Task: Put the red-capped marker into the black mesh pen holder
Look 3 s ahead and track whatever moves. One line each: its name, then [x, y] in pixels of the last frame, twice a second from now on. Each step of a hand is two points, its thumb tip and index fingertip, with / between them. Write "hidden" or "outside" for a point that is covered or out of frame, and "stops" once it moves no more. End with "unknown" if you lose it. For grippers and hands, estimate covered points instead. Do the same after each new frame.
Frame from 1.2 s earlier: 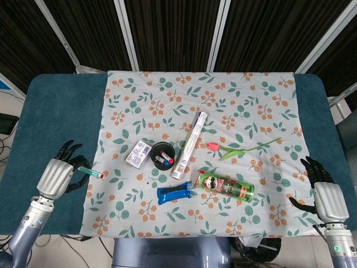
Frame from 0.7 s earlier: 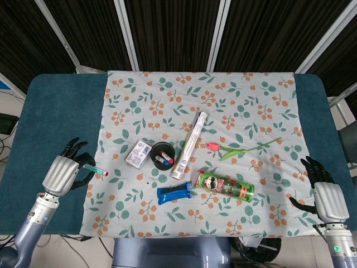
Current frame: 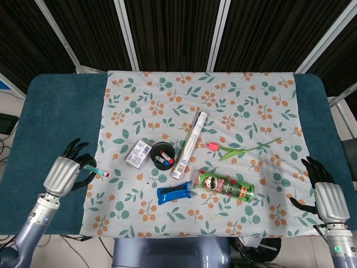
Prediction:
green marker with red cap: [94, 170] [113, 163] [144, 155] [165, 150] [171, 150] [169, 152] [168, 152]
left robot hand: [94, 173]/[95, 166] [113, 167]/[114, 160] [145, 159]/[146, 151] [165, 155]/[166, 146] [170, 156]/[171, 147] [157, 154]/[159, 139] [141, 151]/[145, 129]

